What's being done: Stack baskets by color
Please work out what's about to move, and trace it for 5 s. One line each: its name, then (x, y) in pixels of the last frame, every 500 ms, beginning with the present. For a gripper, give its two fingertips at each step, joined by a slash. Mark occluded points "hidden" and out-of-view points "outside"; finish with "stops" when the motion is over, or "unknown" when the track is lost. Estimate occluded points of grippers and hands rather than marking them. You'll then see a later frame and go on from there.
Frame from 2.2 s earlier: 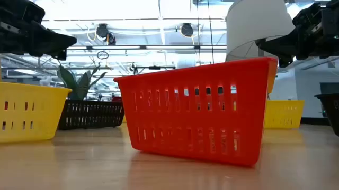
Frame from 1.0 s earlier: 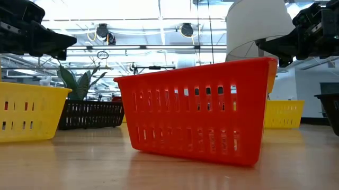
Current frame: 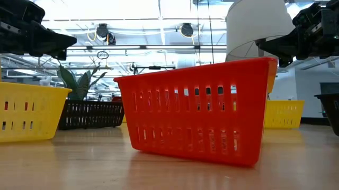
robot's left gripper: (75, 41)/(74, 41) (75, 41)/(74, 40) (75, 41)/(74, 41) (75, 41)/(74, 41) (75, 41)/(74, 40) (75, 41)/(74, 41) (75, 41)/(74, 40) (75, 41)/(74, 41) (75, 40)/(74, 40) (76, 16)/(76, 16) outside
robot's right gripper: (261, 54)/(261, 54) (261, 54)/(261, 54) (260, 52)/(260, 52) (262, 22)/(262, 22) outside outside outside outside outside outside outside

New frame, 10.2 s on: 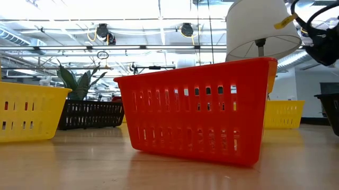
black plastic basket: (332, 112) (331, 112) (325, 94) (308, 50) (273, 23) (224, 7) (206, 21) (190, 36) (187, 55) (182, 62) (181, 74)
robot's right gripper: outside outside outside outside outside (239, 1)/(239, 2) (208, 14)/(208, 15) (203, 41)/(204, 41) (198, 55)/(198, 55) (196, 59)/(197, 59) (196, 74)/(196, 74)

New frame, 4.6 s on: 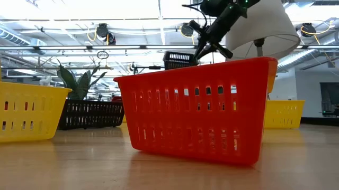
black plastic basket: (180, 62) (181, 77) (178, 64) (179, 58) (180, 60) (179, 58) (178, 56) (177, 56) (178, 57) (179, 56) (182, 55)
robot's left gripper: outside outside (171, 30)/(170, 25) (171, 53)/(170, 52) (167, 54)/(165, 53) (166, 54)/(164, 53) (167, 52)/(166, 52) (166, 55)/(166, 55) (166, 56)/(165, 56) (168, 55)/(168, 54) (171, 53)/(171, 53)
robot's right gripper: (194, 61)/(195, 61) (195, 72)/(196, 72) (195, 63)/(195, 63) (195, 59)/(195, 59) (195, 56)/(195, 57) (195, 56)/(195, 57) (194, 54)/(194, 54) (191, 51)/(191, 52) (193, 29)/(199, 42) (194, 6)/(195, 22) (188, 37)/(190, 39)

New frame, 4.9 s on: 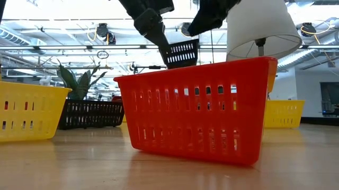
black plastic basket: (181, 55) (183, 55) (185, 55) (188, 60) (191, 66) (194, 72) (196, 77) hidden hidden hidden hidden
robot's left gripper: (171, 52)/(171, 52) (174, 50)/(174, 50) (179, 45)/(179, 45) (173, 37)/(176, 33) (137, 36)/(141, 32) (133, 42)/(136, 36) (133, 37)/(136, 31) (137, 34)/(139, 29) (137, 37)/(140, 32) (138, 41)/(141, 37) (137, 43)/(141, 39)
robot's right gripper: (189, 32)/(191, 36) (183, 46)/(184, 46) (186, 49)/(186, 49) (192, 55)/(192, 55) (196, 59)/(196, 59) (196, 63)/(196, 63) (201, 77)/(201, 76) (204, 84)/(204, 84) (204, 91)/(204, 91) stops

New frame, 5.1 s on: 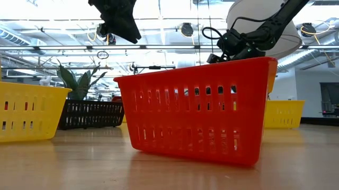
robot's left gripper: (137, 43)/(141, 39) (137, 43)/(141, 39) (138, 43)/(141, 39) (138, 43)/(141, 39) (138, 42)/(141, 38) (137, 40)/(140, 35) (135, 38)/(137, 32) (130, 18)/(133, 9) outside outside (133, 8)/outside
robot's right gripper: (203, 94)/(203, 94) (204, 95)/(204, 95) (204, 96)/(204, 95) (205, 97)/(205, 96) (205, 96)/(205, 95) (205, 64)/(207, 65) (216, 24)/(216, 32) outside outside/(274, 0) (303, 40)/(294, 50) (302, 83)/(293, 84)

